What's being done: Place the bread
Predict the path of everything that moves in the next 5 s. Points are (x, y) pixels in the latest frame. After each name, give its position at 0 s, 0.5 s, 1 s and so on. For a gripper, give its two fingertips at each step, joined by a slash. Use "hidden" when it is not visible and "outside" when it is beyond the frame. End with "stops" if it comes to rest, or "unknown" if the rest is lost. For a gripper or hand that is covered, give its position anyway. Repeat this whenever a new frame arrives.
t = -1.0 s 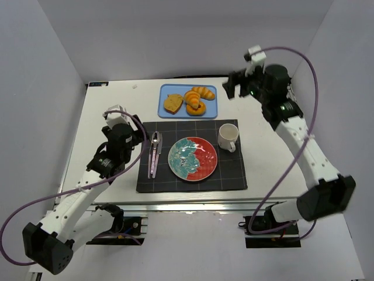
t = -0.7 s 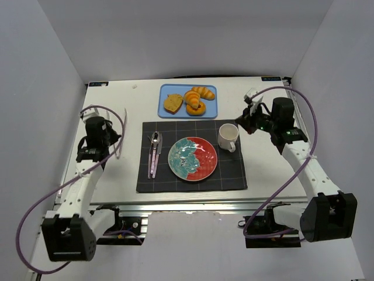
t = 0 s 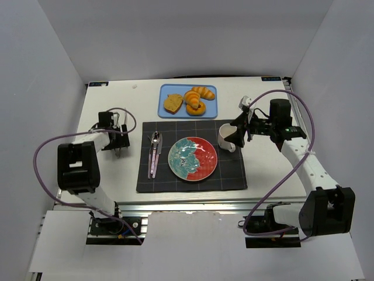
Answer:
bread slice: (173, 103) (173, 103) (173, 103) (173, 103) (173, 103) (173, 103) (173, 103) (173, 103) (174, 103) (175, 102) (185, 121)
metal tongs: (117, 133) (122, 127) (134, 112) (153, 110) (157, 113) (157, 111) (156, 108) (156, 111) (157, 114) (158, 114) (162, 134)
robot's left gripper: (111, 148)/(126, 146) (118, 140)/(119, 139) (133, 119)/(139, 117) (150, 116)/(156, 113) (154, 121)/(160, 118) (154, 118)/(160, 115) (153, 115)/(159, 112) (153, 117)/(159, 114) (155, 120)/(161, 117) (158, 118)/(160, 118) (151, 125)/(153, 124)
robot's right gripper: (224, 138)/(230, 124) (230, 133)/(236, 120) (232, 129)/(240, 116) (236, 127)/(243, 115) stops

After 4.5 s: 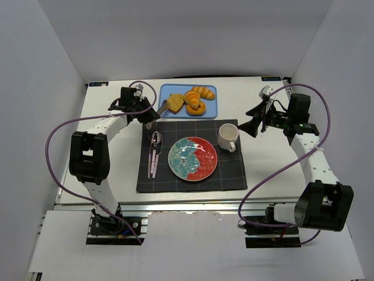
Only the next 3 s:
bread slice: (175, 102) (185, 122) (196, 142) (193, 152) stops
metal tongs: (158, 114) (163, 135) (168, 157) (165, 164) (154, 143) (126, 136) (119, 138)
robot's left gripper: (158, 118)/(160, 117) (151, 127)/(152, 126) (167, 165)/(169, 165) (160, 171)/(167, 169) (153, 146)/(154, 146) (120, 142)/(122, 142) (112, 146)/(128, 146)

